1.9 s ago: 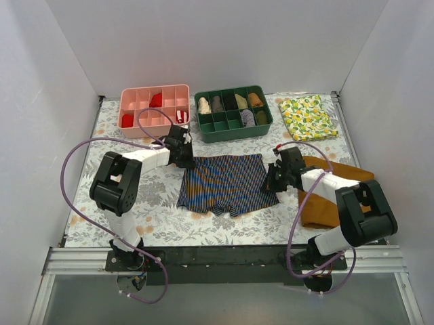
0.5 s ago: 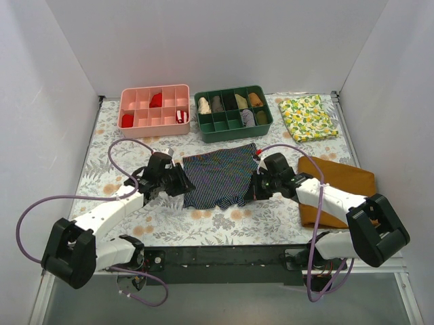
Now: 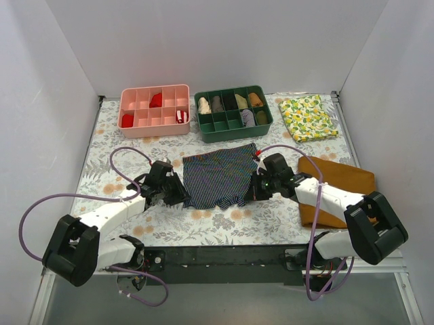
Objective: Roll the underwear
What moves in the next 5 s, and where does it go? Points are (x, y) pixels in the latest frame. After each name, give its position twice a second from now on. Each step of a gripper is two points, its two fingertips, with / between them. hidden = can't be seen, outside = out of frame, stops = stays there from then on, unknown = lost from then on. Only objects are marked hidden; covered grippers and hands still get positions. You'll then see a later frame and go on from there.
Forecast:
robot's left gripper: (186, 199)/(190, 197) (180, 203)/(182, 202) (173, 196)/(183, 191) (191, 196)/(199, 192) (188, 200)/(198, 196) (181, 201)/(192, 196) (182, 202)/(192, 197) (179, 204)/(183, 202) (177, 205)/(179, 204) (178, 194)/(180, 193) (166, 204)/(181, 199)
robot's right gripper: (244, 199)/(244, 199) (249, 201)/(249, 201) (252, 201)/(252, 201) (240, 202)/(240, 202) (245, 201)/(245, 201) (248, 201)/(248, 201) (248, 201)/(248, 201) (248, 201)/(248, 201) (248, 201)/(248, 201) (250, 207)/(250, 207) (270, 186)/(271, 186)

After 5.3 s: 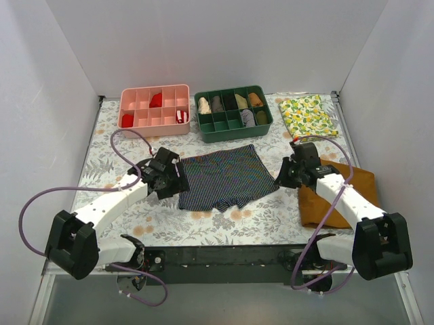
navy striped underwear: (224, 179) (224, 179) (224, 180) (225, 188) stops
robot's left gripper: (173, 195)/(188, 189) (190, 190)/(204, 186) (188, 194)/(201, 190) (180, 204)/(194, 199) (198, 162)/(215, 157) (243, 162)/(260, 160) (257, 161)/(273, 160) (251, 165)/(266, 164) (252, 161)/(267, 160) (252, 161)/(267, 161) (254, 162)/(263, 162)
robot's right gripper: (274, 183)/(276, 183) (265, 181)/(265, 181) (265, 191)/(265, 191) (266, 205)/(266, 205) (272, 190)/(278, 191) (281, 198)/(287, 200) (281, 203)/(287, 206) (281, 203)/(287, 206) (278, 205)/(284, 207) (277, 203)/(284, 206) (275, 201)/(281, 202)

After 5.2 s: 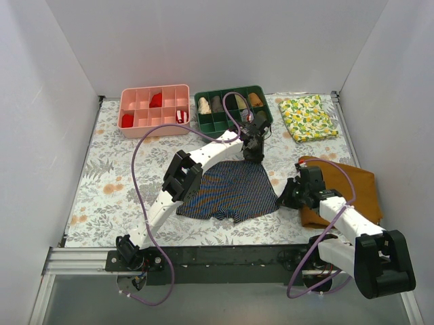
navy striped underwear: (227, 190) (227, 189) (228, 188) (233, 184) (234, 185) (234, 185) (235, 185) (235, 185) (223, 186) (217, 187) (211, 189)
robot's left gripper: (256, 162)/(261, 162) (258, 161)/(260, 161) (261, 158)/(263, 158) (265, 152)/(269, 152) (265, 156)/(272, 155) (222, 174)/(229, 173) (202, 179)/(208, 177) (197, 185)/(200, 184) (180, 188)/(183, 186) (169, 189)/(175, 186) (219, 153)/(230, 150)
robot's right gripper: (277, 202)/(277, 202) (275, 202)/(275, 202) (273, 199)/(273, 199) (272, 200)/(272, 200) (273, 200)/(273, 200) (275, 201)/(275, 201) (274, 198)/(281, 200) (277, 194)/(286, 197) (277, 195)/(286, 198) (269, 195)/(277, 197) (266, 199)/(273, 201)

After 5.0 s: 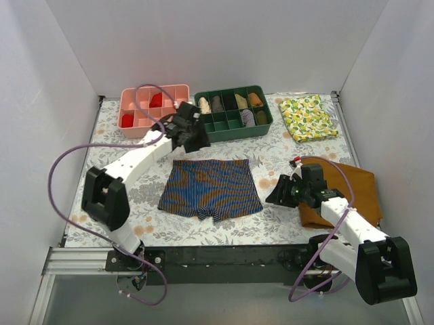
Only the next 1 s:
robot's left gripper: (200, 149)/(210, 146) (241, 159)/(252, 158) (243, 160)/(253, 159)

